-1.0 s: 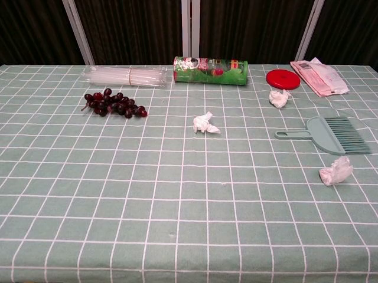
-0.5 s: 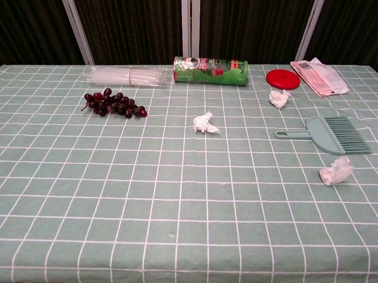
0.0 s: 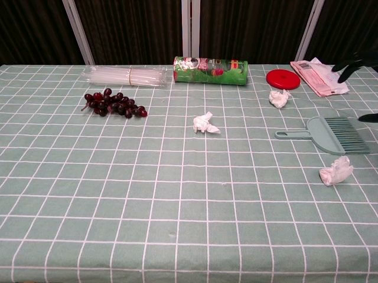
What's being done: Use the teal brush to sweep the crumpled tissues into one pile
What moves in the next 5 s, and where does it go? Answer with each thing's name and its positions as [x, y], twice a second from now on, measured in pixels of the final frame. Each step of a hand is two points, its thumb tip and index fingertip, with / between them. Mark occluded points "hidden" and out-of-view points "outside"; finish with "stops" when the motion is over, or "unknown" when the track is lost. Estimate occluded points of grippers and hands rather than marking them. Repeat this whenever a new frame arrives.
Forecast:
teal brush: [330, 136] [330, 136] [330, 136] [330, 136] [340, 111] [320, 85] [281, 90] [257, 99] [259, 85] [253, 101] [221, 113]
white crumpled tissue ball: [279, 98] [279, 98] [279, 98] [279, 98] [279, 98] [279, 98] [277, 99] [269, 102] [265, 105] [256, 110] [220, 124]
five-fingered robot hand: [359, 119]/[340, 81] [302, 139]/[298, 121] [298, 142]/[297, 127] [294, 141]/[295, 129] [306, 107]/[308, 97] [291, 76]/[293, 66] [255, 81]/[256, 71] [232, 87]/[231, 77] [239, 69]/[235, 60] [229, 87]/[228, 78] [196, 98]/[195, 89]

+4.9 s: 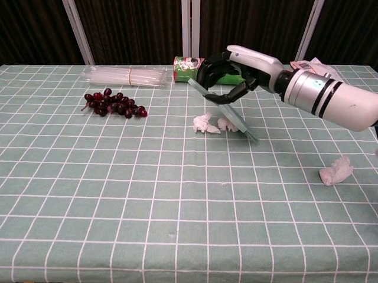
teal brush: [229, 112] [188, 117] [201, 111] [310, 122] [342, 144] [302, 153] [237, 134] [202, 123] [185, 115] [240, 92] [330, 128]
white crumpled tissue: [205, 123] [175, 131] [163, 137] [163, 137] [163, 137] [163, 137] [163, 137] [163, 137] [160, 137] stops
white crumpled tissue ball: [228, 123] [190, 128] [184, 135] [184, 135] [184, 135] [184, 135] [184, 135] [184, 135] [179, 134] stops
pinkish crumpled tissue: [336, 172] [336, 172] [336, 172] [336, 172] [330, 174] [300, 169] [240, 153] [209, 144] [199, 140] [209, 140] [209, 140]
five-fingered robot hand: [206, 97]/[204, 88] [159, 101]/[159, 93] [177, 98]/[171, 87] [292, 98]/[286, 91] [324, 115]/[319, 108] [279, 124]/[278, 115] [211, 108]/[212, 100] [173, 98]/[175, 89] [154, 88]/[158, 80] [213, 67]/[214, 57] [294, 129]/[293, 119]

